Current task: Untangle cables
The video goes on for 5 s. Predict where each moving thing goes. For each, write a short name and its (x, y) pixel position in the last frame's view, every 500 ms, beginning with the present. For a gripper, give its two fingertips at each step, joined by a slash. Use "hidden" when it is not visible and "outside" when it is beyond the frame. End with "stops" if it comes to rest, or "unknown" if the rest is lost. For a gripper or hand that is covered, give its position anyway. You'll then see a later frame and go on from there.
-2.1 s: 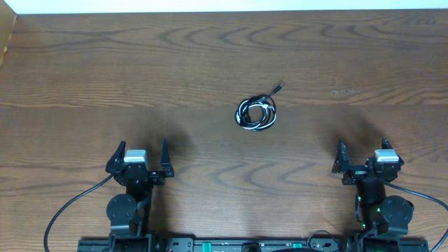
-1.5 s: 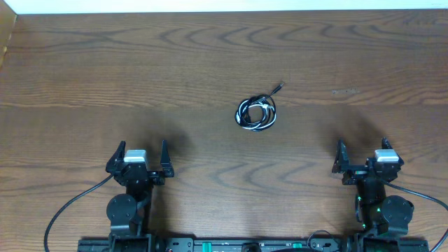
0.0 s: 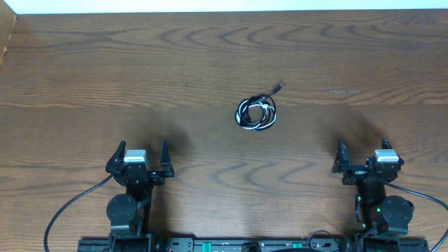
robot's left gripper: (126, 142)/(164, 143) (126, 142)/(164, 143) (126, 142)/(164, 143) (126, 142)/(164, 143) (126, 142)/(164, 143) (126, 142)/(164, 142) (132, 137)/(170, 140) (147, 112)/(184, 123) (159, 112)/(194, 127) (155, 109)/(188, 112) (154, 100)/(187, 103)

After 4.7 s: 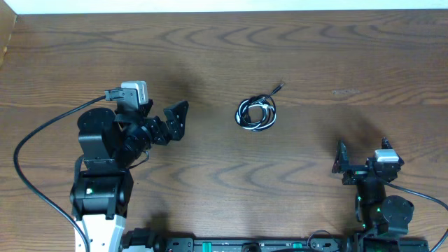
robot's left gripper: (153, 100)/(187, 103) (154, 99)/(187, 102) (148, 95)/(176, 93) (164, 104)/(187, 100) (164, 107)/(188, 104) stops

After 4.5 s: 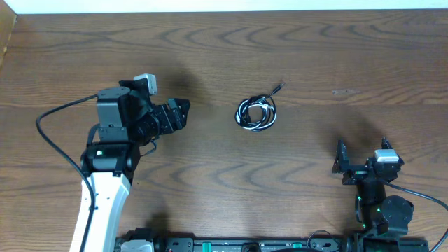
robot's left gripper: (164, 106)/(188, 103) (166, 108)/(189, 104) (166, 108)/(189, 104) (164, 105)/(187, 101) (164, 105)/(187, 101) (165, 106)/(188, 102) (183, 109)/(202, 108) (190, 110)/(208, 109) stops

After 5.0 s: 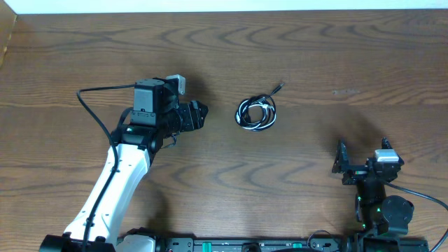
robot's left gripper: (188, 110)/(206, 109) (186, 103)/(205, 102) (185, 103)/(205, 103) (182, 101)/(202, 101) (182, 103)/(202, 102) (183, 107)/(202, 106) (181, 107)/(201, 106) (181, 108)/(200, 106) (181, 109)/(200, 107) (182, 99)/(201, 98) (189, 90)/(208, 90)

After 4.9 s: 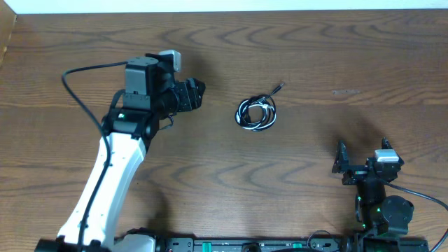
black cable: (258, 110) (258, 110) (258, 110) (258, 110) (258, 110) (264, 113) (261, 113) (248, 111) (245, 113) (242, 116) (240, 119)
white cable: (256, 115) (256, 115) (256, 115) (256, 115) (256, 115) (262, 117) (261, 114) (252, 106) (250, 108) (247, 112) (243, 114)
robot's left gripper: (184, 86)/(204, 85) (215, 95)/(230, 95) (233, 108)/(246, 104) (235, 120)/(244, 112) (237, 124)/(246, 116) (248, 126)/(249, 125) (252, 108)/(253, 108) (254, 97)/(254, 97) stops
robot's right gripper: (341, 140)/(381, 139) (341, 140)/(381, 139) (341, 140)/(381, 139) (340, 139)/(376, 142) (339, 140)/(371, 145) (339, 139)/(371, 145) (341, 138)/(372, 144) (318, 113)/(340, 109) (278, 114)/(292, 107) (263, 108)/(275, 101) (245, 102)/(257, 94)

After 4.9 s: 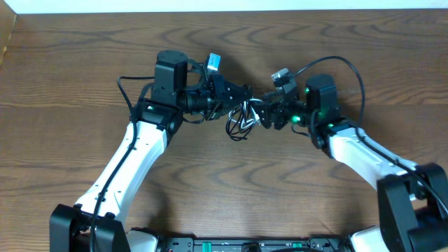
black cable: (241, 116) (236, 127) (232, 128) (244, 115) (258, 105) (265, 102) (263, 102) (254, 102) stops
white cable: (246, 113) (236, 118) (232, 119) (247, 109) (260, 101) (265, 98) (262, 91) (253, 91) stops
robot's left gripper: (250, 96)/(251, 95) (245, 97)/(246, 96) (214, 113)/(216, 112) (250, 93)/(251, 93) (254, 93)/(255, 93) (260, 87)/(260, 87) (246, 76)/(247, 75) (249, 79)/(249, 79) stops
robot's right gripper: (248, 107)/(261, 97) (266, 89)/(266, 89) (317, 90)/(317, 90) (286, 99)/(302, 97) (273, 103)/(281, 101) (294, 101)/(294, 101) (307, 102)/(318, 105) (267, 86)/(275, 77) (267, 79)/(267, 79) (278, 85)/(285, 84) (273, 87)/(284, 81)

